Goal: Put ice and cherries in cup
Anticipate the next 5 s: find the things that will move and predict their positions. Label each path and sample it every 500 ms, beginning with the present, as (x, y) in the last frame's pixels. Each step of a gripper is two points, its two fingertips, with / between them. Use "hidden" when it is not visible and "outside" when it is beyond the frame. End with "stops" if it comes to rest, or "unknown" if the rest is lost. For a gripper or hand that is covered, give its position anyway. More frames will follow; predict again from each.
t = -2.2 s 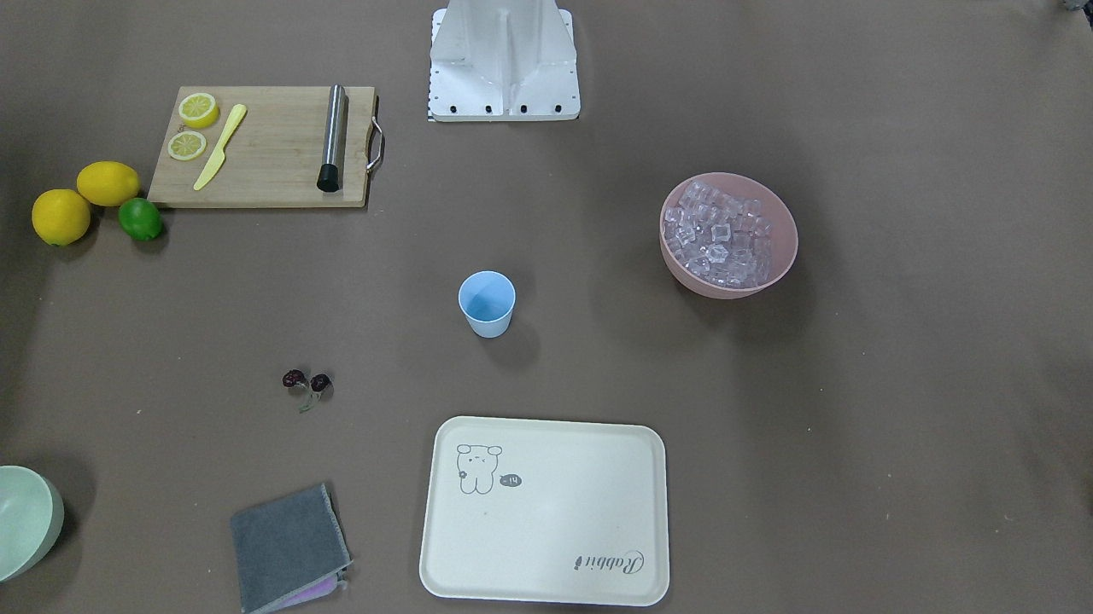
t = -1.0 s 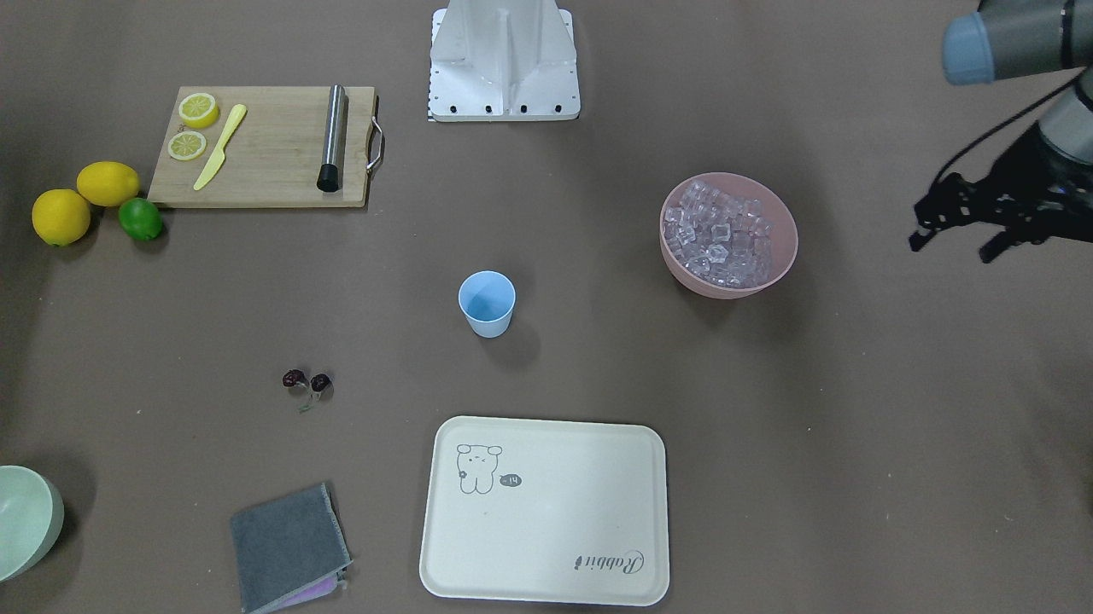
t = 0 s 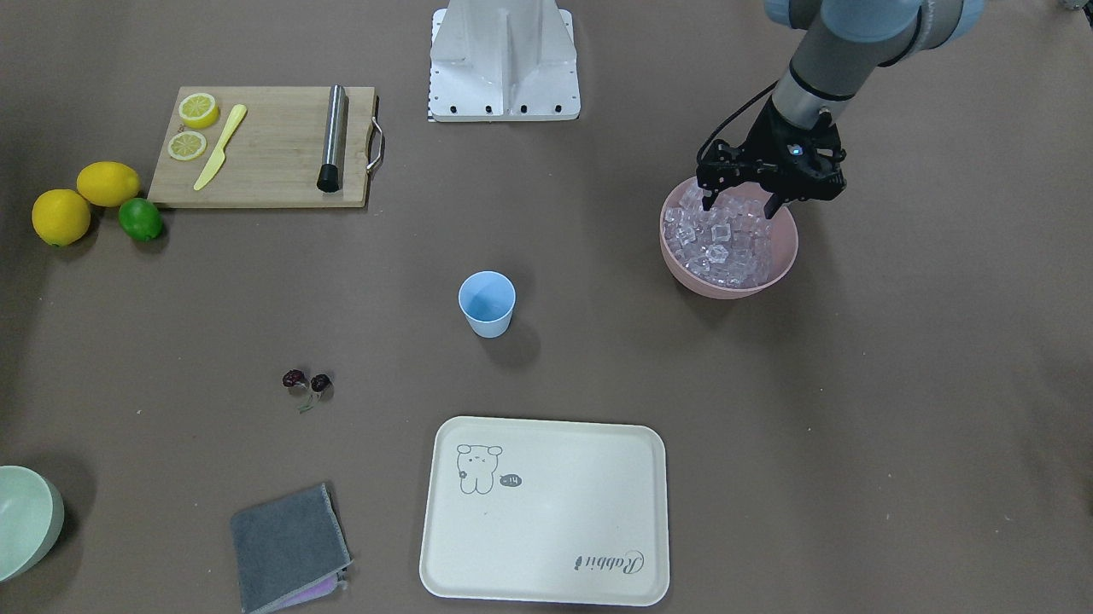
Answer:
clear ice cube: (721, 234) (721, 234) (721, 234) (721, 234) (721, 234) (721, 234) (722, 233) (725, 232) (736, 233) (653, 252) (571, 272)
robot's left gripper: (764, 217)/(706, 209) (758, 235)/(706, 233) (749, 233)/(700, 232) (747, 234)/(701, 233) (746, 237)/(705, 237) (746, 238)/(709, 238) (737, 235)/(707, 236) (731, 236)/(714, 237) (744, 240)/(727, 241) (702, 256)/(681, 255) (578, 283)/(557, 280)

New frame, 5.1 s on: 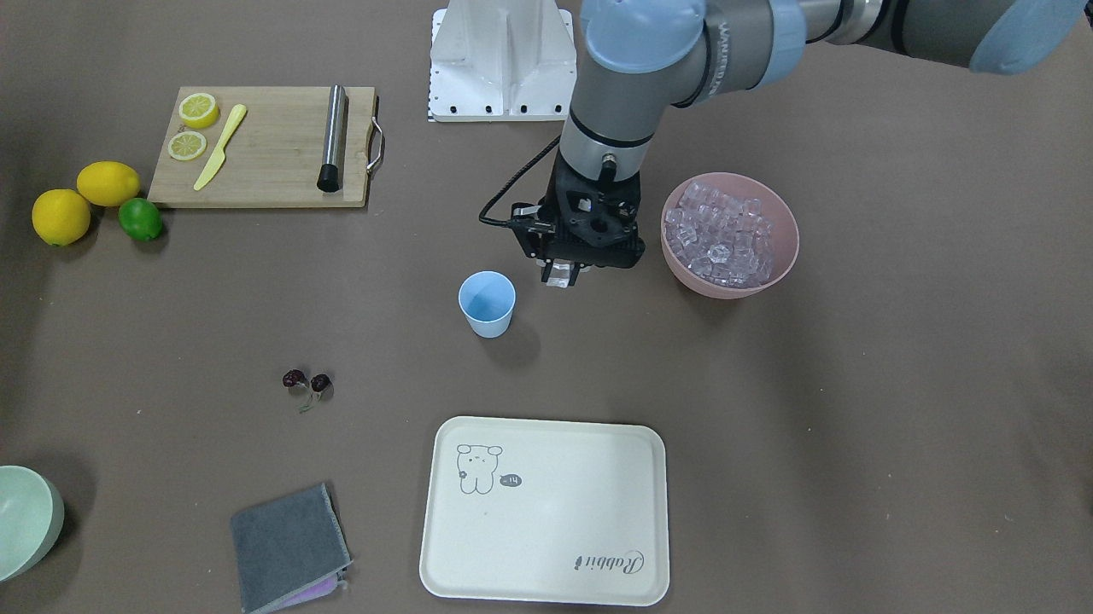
clear ice cube: (558, 275) (528, 279) (498, 283) (487, 295) (494, 310) stops
clear ice cube: (717, 254) (717, 254) (717, 254) (717, 254) (717, 254) hidden hidden hidden (723, 254) (716, 249) (690, 257)
robot's left gripper: (563, 284)/(542, 281) (491, 291)/(471, 287) (487, 293)/(469, 289) (495, 300)/(476, 296) (521, 315)/(471, 304) (673, 287)/(614, 276) (743, 255)/(685, 253) (736, 258)/(680, 258) (746, 263)/(692, 262) (728, 258)/(689, 255) (714, 255)/(697, 254)

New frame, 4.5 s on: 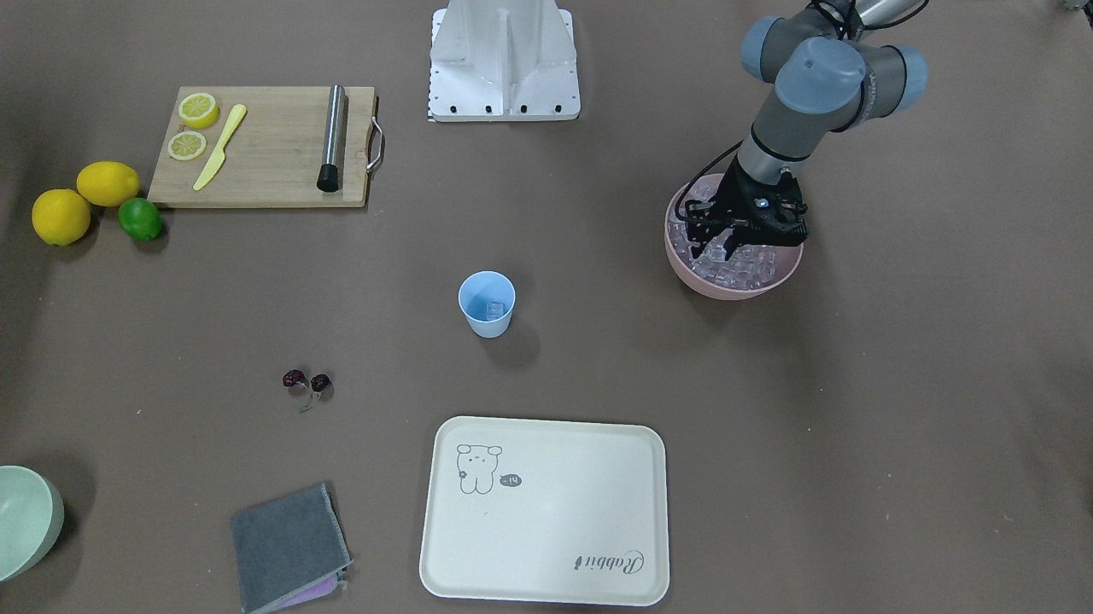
clear ice cube: (716, 249) (689, 258) (662, 266) (597, 282) (522, 298) (488, 304) (475, 308) (481, 309) stops
robot's left gripper: (726, 258)/(690, 256) (713, 255)/(698, 254) (725, 252)/(710, 250) (612, 286)/(593, 283) (476, 309)/(458, 305) (469, 315)/(452, 310) (485, 314)/(468, 309) (508, 309)/(465, 296) (646, 256)/(582, 241) (736, 255)/(677, 236) (740, 283)/(685, 263)

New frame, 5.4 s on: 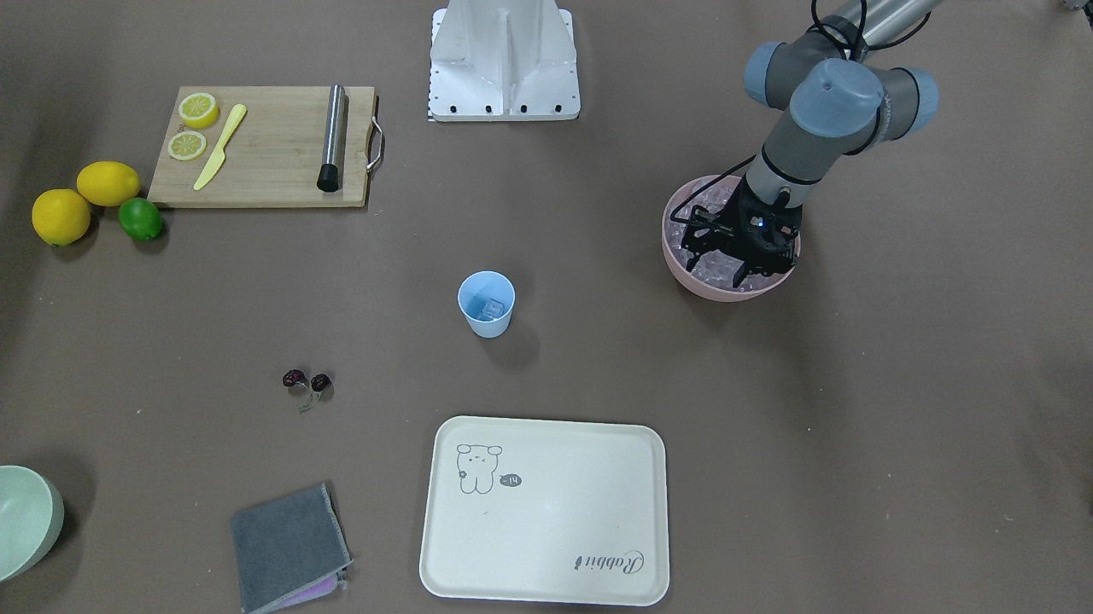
clear ice cube: (721, 268) (719, 267) (709, 267) (607, 274) (529, 283) (482, 294) (474, 300) stops
robot's left gripper: (735, 285)/(687, 267) (716, 279)/(695, 271) (725, 275)/(704, 267) (674, 282)/(650, 273) (494, 299)/(468, 291) (474, 307)/(451, 299) (490, 311)/(467, 303) (505, 304)/(456, 284) (668, 311)/(603, 288) (906, 315)/(837, 294) outside/(1065, 278)

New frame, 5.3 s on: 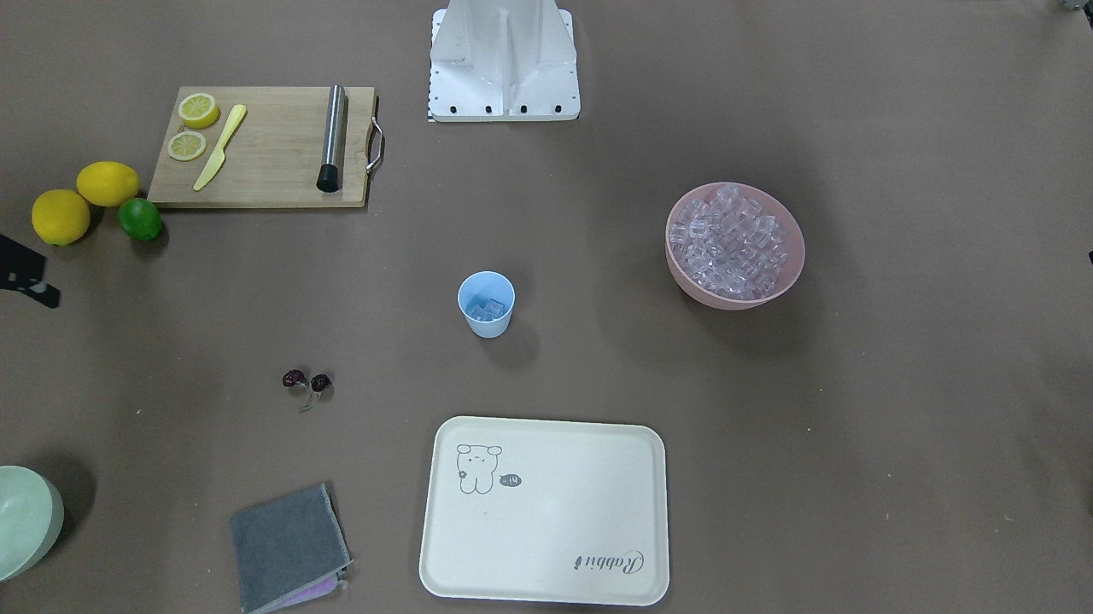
pair of dark cherries: (307, 385) (307, 385) (307, 385) (307, 385) (307, 385) (307, 385) (307, 385) (309, 384) (313, 382) (325, 372) (371, 342)
robot's right gripper: (48, 301)/outside (227, 345)/(151, 365) (274, 363)/(204, 385) (309, 364)/(245, 386) (320, 368)/(258, 389) (317, 376)/(260, 395) (317, 378)/(267, 395) (314, 381)/(283, 390) (314, 380)/(295, 386) (330, 365)/(315, 368) (397, 314)/(383, 316)

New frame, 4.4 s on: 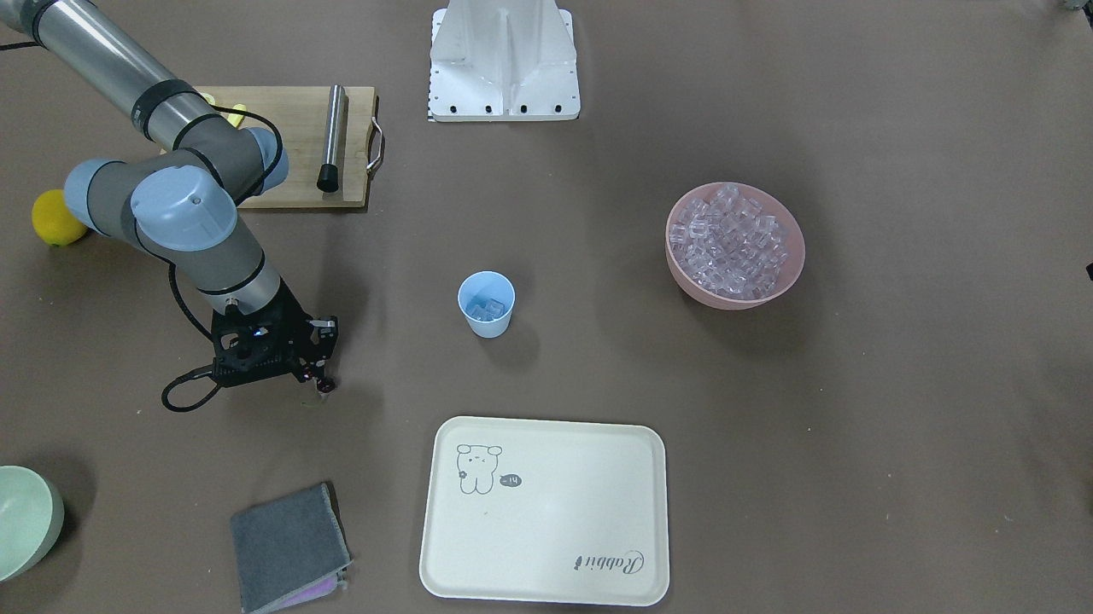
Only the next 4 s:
pair of dark cherries: (316, 380) (358, 347) (415, 323) (472, 299) (486, 298) stops
robot's left gripper: outside/(1091, 277) outside/(1091, 276) outside/(1090, 276) outside/(1091, 272) outside/(1091, 272) outside/(1091, 271) outside outside outside
robot's right gripper: (324, 371)/(309, 375) (374, 326)/(358, 329) (469, 280)/(457, 282) (490, 272)/(478, 274) (492, 276)/(471, 279) (479, 296)/(413, 305) (202, 417)/(115, 436) outside outside

